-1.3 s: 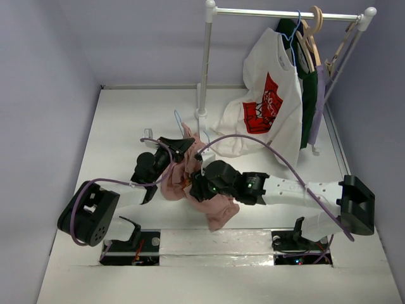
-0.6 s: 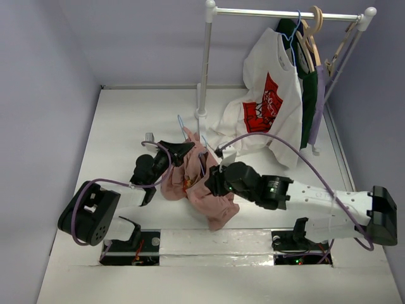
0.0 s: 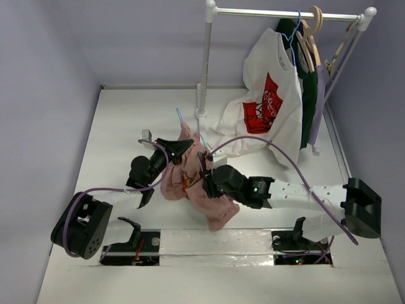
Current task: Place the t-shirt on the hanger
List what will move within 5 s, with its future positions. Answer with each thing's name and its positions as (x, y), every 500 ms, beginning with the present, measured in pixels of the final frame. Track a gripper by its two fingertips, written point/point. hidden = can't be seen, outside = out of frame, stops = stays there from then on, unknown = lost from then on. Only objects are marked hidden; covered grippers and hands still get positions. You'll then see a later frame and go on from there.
pink t-shirt: (198, 179) (199, 179) (200, 177) (204, 176) (208, 174) (210, 174) (212, 174) (213, 174) (214, 174) (213, 171) (211, 166)
blue wire hanger: (197, 155) (199, 155) (209, 158) (219, 157) (225, 156) (230, 156) (233, 157) (234, 157) stops
robot's left gripper: (193, 141)/(192, 140) (192, 141)/(192, 140) (190, 133)/(192, 131) (185, 134)/(191, 134) (193, 133)/(202, 136) (205, 127)/(206, 128) (201, 121)/(204, 124) (204, 120)/(212, 125) (214, 120)/(215, 121) (202, 111)/(203, 111) (175, 81)/(177, 80)
robot's right gripper: (203, 185)/(210, 181) (202, 176)/(202, 176) (219, 178)/(219, 178) (231, 179)/(231, 179) (238, 179)/(238, 179) (241, 179)/(241, 179) (243, 181)/(243, 181) stops

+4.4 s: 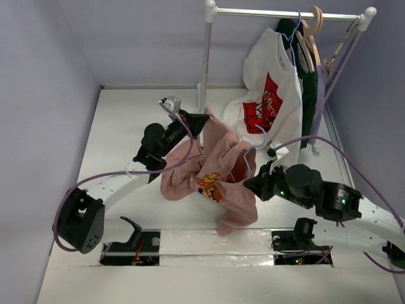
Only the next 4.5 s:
pink t-shirt: (213, 172) (211, 167) (215, 157) (223, 144) (231, 130) (236, 113) (236, 111) (238, 107) (244, 108) (244, 108)
blue wire hanger: (237, 156) (236, 155) (240, 136) (248, 103) (256, 71) (263, 49) (262, 49) (261, 50) (263, 52) (263, 53)
robot's left gripper: (207, 114)/(208, 115) (179, 83)/(180, 83) (173, 87)/(175, 87) (162, 112)/(174, 112) (152, 132)/(172, 137) (140, 145)/(163, 156) (139, 151)/(162, 161) (143, 151)/(165, 161) (145, 144)/(167, 152) (133, 139)/(157, 145)
robot's right gripper: (245, 181)/(245, 181) (245, 182)/(245, 182) (250, 164)/(250, 164) (252, 141)/(252, 141) (265, 95)/(265, 95) (269, 69)/(269, 69) (267, 66)/(267, 66) (260, 72)/(275, 71) (282, 91)/(306, 89) (292, 169)/(308, 162)

